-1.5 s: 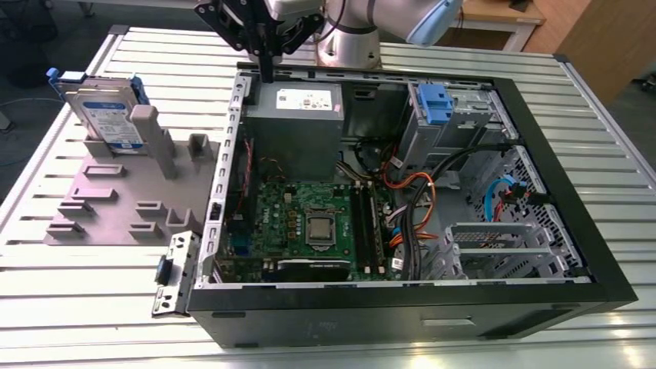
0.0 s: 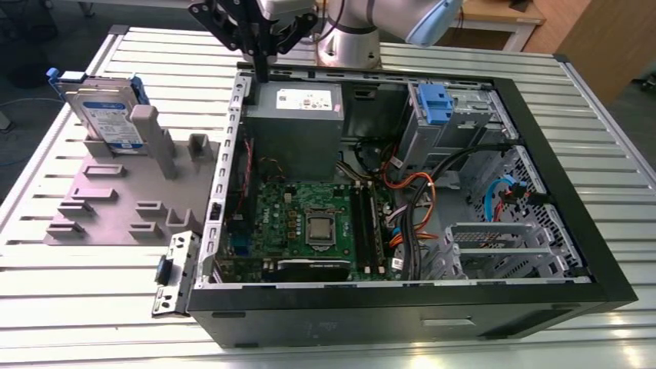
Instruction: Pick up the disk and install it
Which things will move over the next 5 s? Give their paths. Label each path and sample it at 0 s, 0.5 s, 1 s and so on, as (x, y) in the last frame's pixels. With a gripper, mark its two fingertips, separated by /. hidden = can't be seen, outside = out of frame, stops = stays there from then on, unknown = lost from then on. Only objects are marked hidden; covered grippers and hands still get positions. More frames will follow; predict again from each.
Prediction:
gripper: (265, 79)/(265, 79) (263, 79)/(263, 79) (263, 79)/(262, 79) (262, 79)/(262, 79) (260, 79)/(259, 79) (253, 79)/(252, 79) (248, 78)/(248, 78) (247, 78)/(246, 78) stops

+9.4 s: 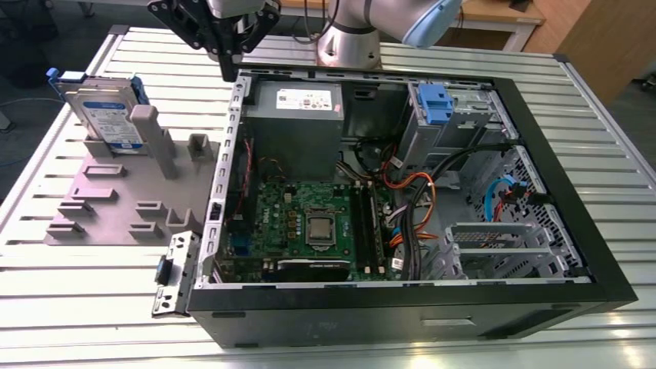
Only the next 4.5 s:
gripper: (233, 78)/(233, 78) (233, 78)/(233, 78) (228, 78)/(227, 78) (224, 77)/(223, 77) (222, 77)/(222, 77) (221, 77)/(220, 77) (219, 77)/(219, 77) stops

